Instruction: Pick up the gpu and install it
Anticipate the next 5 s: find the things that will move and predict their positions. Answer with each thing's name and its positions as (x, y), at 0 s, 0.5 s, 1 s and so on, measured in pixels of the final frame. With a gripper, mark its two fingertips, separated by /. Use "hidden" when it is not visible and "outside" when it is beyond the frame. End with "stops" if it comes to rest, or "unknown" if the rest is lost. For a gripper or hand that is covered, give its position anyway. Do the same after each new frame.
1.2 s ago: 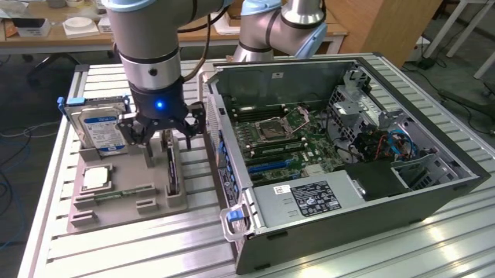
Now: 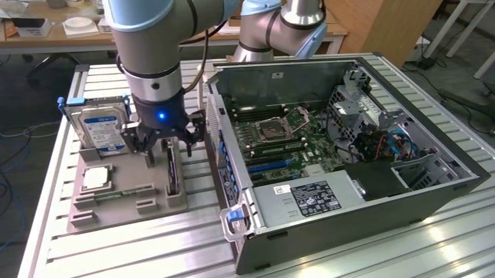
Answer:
gripper: (188, 153)/(156, 159) (188, 154)/(155, 160) (188, 156)/(155, 162) (188, 158)/(156, 164) (188, 158)/(156, 164) (188, 158)/(156, 164) (185, 159)/(160, 164) (183, 160)/(161, 164) (182, 160)/(163, 164) stops

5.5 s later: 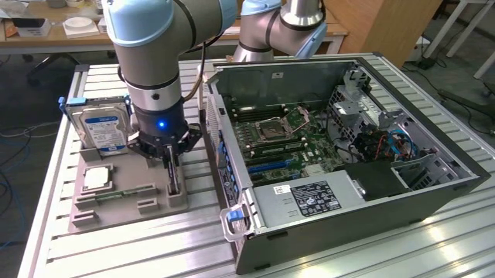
graphics card: (172, 164) (172, 164) (172, 164) (172, 164) (172, 164) (171, 161) (170, 158) (169, 154) (169, 151) (168, 147) (167, 143)
gripper: (178, 161)/(167, 163) (177, 162)/(169, 163) (177, 162)/(169, 163) (177, 162)/(169, 163) (177, 162)/(168, 163) (176, 159)/(168, 161) (175, 156)/(167, 157) (175, 153)/(166, 154) (174, 150)/(166, 151) (174, 145)/(165, 146) (173, 141)/(164, 143)

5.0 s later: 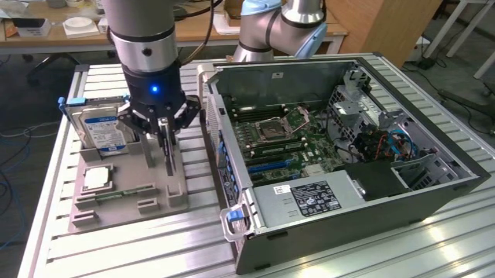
graphics card: (167, 143) (166, 139) (165, 135) (165, 131) (164, 126) (164, 121) (162, 114) (161, 108) (160, 101) (160, 97) (159, 94)
gripper: (173, 141)/(164, 143) (172, 138)/(163, 139) (172, 134)/(162, 136) (171, 131)/(162, 133) (170, 127)/(161, 129) (170, 123)/(160, 124) (168, 116)/(158, 117) (168, 111)/(157, 112) (166, 104)/(156, 106) (166, 100)/(155, 101) (165, 95)/(154, 97)

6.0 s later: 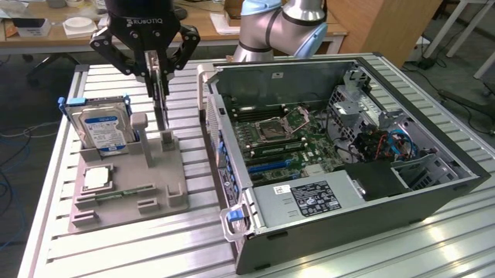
graphics card: (158, 88) (159, 88) (160, 88) (161, 87) (162, 87) (164, 87) (166, 87) (169, 87) (171, 86) (174, 86) (179, 86)
gripper: (165, 95)/(154, 97) (165, 95)/(154, 97) (166, 95)/(155, 96) (167, 95)/(156, 96) (168, 95)/(157, 96) (170, 95)/(159, 96) (172, 94)/(161, 96) (174, 94)/(163, 96) (176, 94)/(165, 95) (179, 94)/(168, 95) (183, 93)/(172, 95)

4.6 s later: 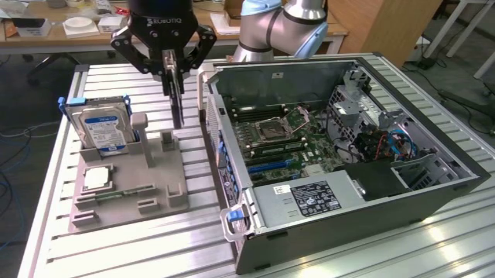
graphics card: (175, 86) (180, 86) (186, 86) (190, 85) (193, 85) (197, 85) (202, 84) (207, 84) (212, 83) (217, 83) (222, 83)
gripper: (179, 94)/(168, 95) (184, 93)/(173, 94) (189, 93)/(178, 94) (193, 92)/(182, 94) (196, 92)/(185, 93) (200, 91)/(189, 93) (204, 91)/(193, 92) (208, 91)/(198, 92) (213, 90)/(203, 91) (218, 90)/(208, 91) (222, 89)/(212, 90)

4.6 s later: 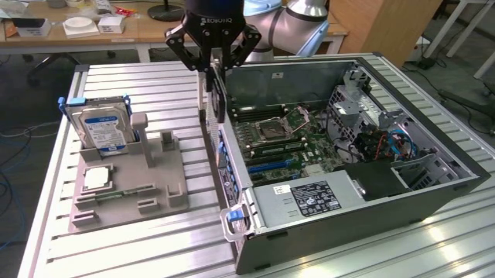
graphics card: (218, 83) (223, 83) (227, 83) (232, 82) (237, 82) (241, 82) (246, 82) (251, 81) (255, 81) (259, 81) (264, 80)
gripper: (219, 90)/(209, 91) (223, 89)/(213, 90) (227, 89)/(217, 90) (231, 88)/(221, 89) (236, 88)/(226, 89) (240, 87)/(230, 89) (244, 87)/(235, 88) (249, 86)/(239, 88) (253, 86)/(243, 87) (257, 86)/(247, 87) (261, 85)/(252, 86)

